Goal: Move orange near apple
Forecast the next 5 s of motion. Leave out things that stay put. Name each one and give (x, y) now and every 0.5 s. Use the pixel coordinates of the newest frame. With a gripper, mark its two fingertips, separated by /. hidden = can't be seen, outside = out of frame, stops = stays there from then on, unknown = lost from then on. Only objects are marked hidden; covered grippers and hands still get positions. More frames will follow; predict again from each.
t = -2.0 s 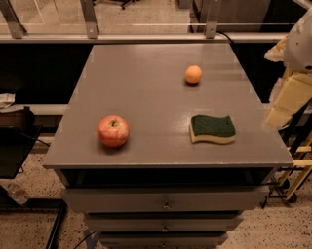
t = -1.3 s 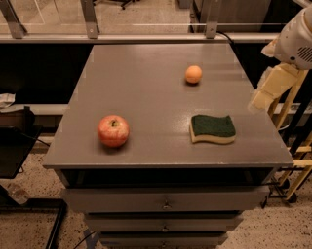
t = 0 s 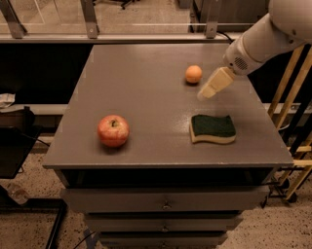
orange: (193, 74) (193, 74) (193, 74) (193, 74) (192, 75) (191, 73) (192, 66) (189, 66) (185, 71) (181, 77) (167, 86)
robot gripper: (200, 97)/(225, 54) (193, 93)/(216, 57) (185, 89)/(208, 59) (182, 88)/(203, 63) (183, 86)/(194, 68) (185, 82)/(188, 71) (186, 76)/(189, 64) (186, 78)/(187, 62) (183, 85)/(184, 67) (181, 90)/(180, 72) (169, 98)/(166, 80)

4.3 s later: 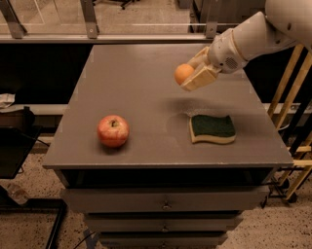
orange: (185, 74) (172, 82) (157, 92) (146, 102) (138, 111) (134, 117) (134, 118) (133, 118) (132, 118) (134, 116) (135, 117)
robot gripper: (183, 88)/(184, 70) (174, 95)/(171, 77) (160, 105)/(155, 86) (150, 114)/(142, 95) (144, 123)/(134, 104) (141, 129)/(131, 109) (140, 129)/(130, 110) (139, 130)/(129, 110) (139, 130)/(128, 110) (150, 141)/(125, 95) (159, 143)/(133, 89)

